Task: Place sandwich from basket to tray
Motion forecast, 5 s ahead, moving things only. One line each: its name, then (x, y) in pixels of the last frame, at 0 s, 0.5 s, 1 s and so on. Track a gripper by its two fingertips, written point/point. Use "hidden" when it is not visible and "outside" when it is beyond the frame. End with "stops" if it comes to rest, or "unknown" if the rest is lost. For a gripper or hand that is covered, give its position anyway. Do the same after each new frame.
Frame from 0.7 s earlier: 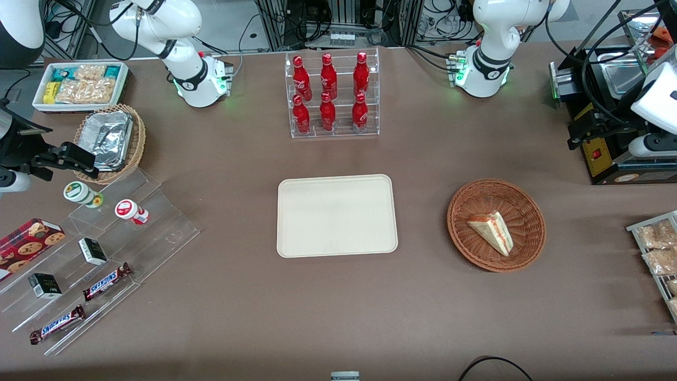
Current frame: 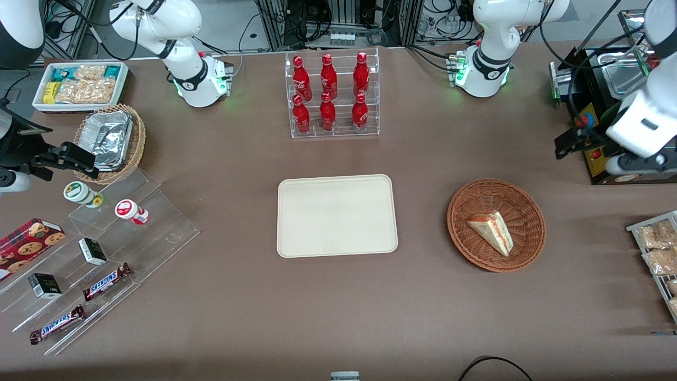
triangular sandwich: (492, 232) (492, 232) (492, 232) (492, 232) (492, 232) (492, 232) (492, 232) (491, 231) (486, 230) (461, 225) (414, 215)
gripper: (558, 157)/(601, 154) (526, 186)/(561, 178) (516, 203)/(545, 189) (499, 220)/(525, 204) (493, 224)/(518, 208) (486, 227)/(509, 212) (483, 231)/(504, 216) (488, 230)/(497, 224) (492, 222)/(499, 218) (458, 211)/(464, 209) (403, 200)/(408, 199)

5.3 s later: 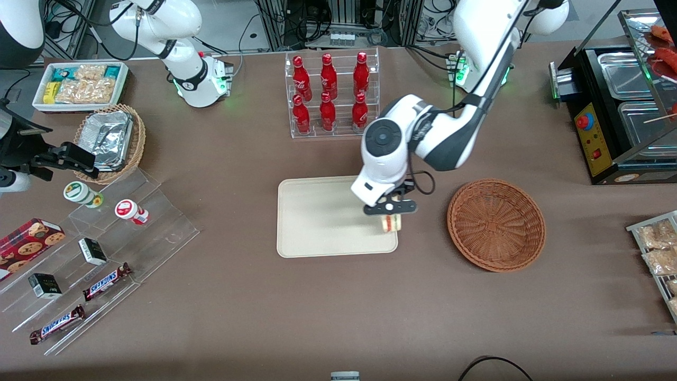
triangular sandwich: (391, 211) (363, 204) (347, 204) (337, 201) stops
gripper: (387, 197)/(392, 197) (363, 190)/(367, 190) (346, 193)/(351, 193) (337, 192)/(342, 192) (335, 191)/(341, 191) (324, 192)/(347, 192) (344, 190)/(377, 186) (424, 191)/(462, 185) (525, 176)/(567, 173) (572, 155)/(617, 154) (561, 158)/(606, 159)

